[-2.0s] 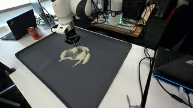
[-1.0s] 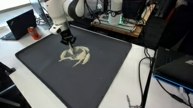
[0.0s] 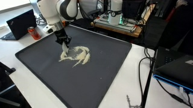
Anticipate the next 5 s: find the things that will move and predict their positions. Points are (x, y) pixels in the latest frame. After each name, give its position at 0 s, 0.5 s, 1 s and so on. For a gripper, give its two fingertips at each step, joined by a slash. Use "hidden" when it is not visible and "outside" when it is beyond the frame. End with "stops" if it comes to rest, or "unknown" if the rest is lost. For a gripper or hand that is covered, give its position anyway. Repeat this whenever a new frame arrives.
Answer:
white plastic scraper: (65, 48) (68, 44) (71, 40) (74, 35) (78, 30) (81, 30) (85, 31) (92, 33) (98, 36) (101, 39) (101, 38)
gripper: (68, 48)/(68, 48) (67, 45)/(67, 45) (71, 40)/(71, 40) (77, 36)/(78, 36) (81, 32)/(81, 32) (84, 32)/(84, 32) (85, 32)/(86, 32) (90, 34)/(91, 34) (97, 36)/(97, 36) (97, 39)/(98, 39) (98, 37)/(99, 37)

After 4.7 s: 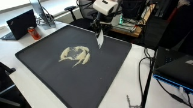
white plastic scraper: (100, 39) (101, 38) (96, 34) (90, 29) (84, 25) (77, 24) (74, 23) (73, 23) (72, 24) (71, 25) (69, 26)
gripper: (97, 37)/(98, 37) (98, 37)/(99, 37) (95, 34)/(96, 34) (92, 30)/(92, 30) (87, 27)/(87, 27) (81, 27)/(81, 27) (77, 26)/(77, 26) (76, 26)/(77, 27) (76, 28)/(76, 28) (73, 30)/(73, 30) (71, 30)/(71, 30)

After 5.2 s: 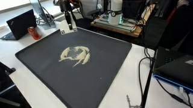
white plastic scraper: (68, 27) (68, 26) (69, 26) (66, 28) (65, 31) (65, 34) (66, 34) (66, 34) (64, 34) (60, 31) (58, 29)
gripper: (71, 30)/(71, 30) (72, 29)/(72, 29) (73, 29)/(73, 29) (70, 29)/(70, 29) (68, 34)/(68, 34) (68, 37)/(68, 37) (70, 37)/(70, 37) (70, 36)/(70, 36) (69, 36)/(69, 36) (63, 34)/(63, 34) (60, 33)/(60, 33)

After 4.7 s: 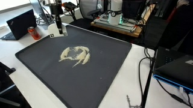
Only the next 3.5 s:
white plastic scraper: (57, 30) (59, 28) (61, 26) (65, 23) (68, 20) (72, 17) (76, 13) (81, 8)
gripper: (61, 34)/(61, 34) (60, 32)/(60, 33) (64, 29)/(64, 29) (68, 25)/(68, 26) (71, 22)/(71, 22) (75, 21)/(76, 21) (78, 17)/(79, 18) (83, 10)/(84, 10)

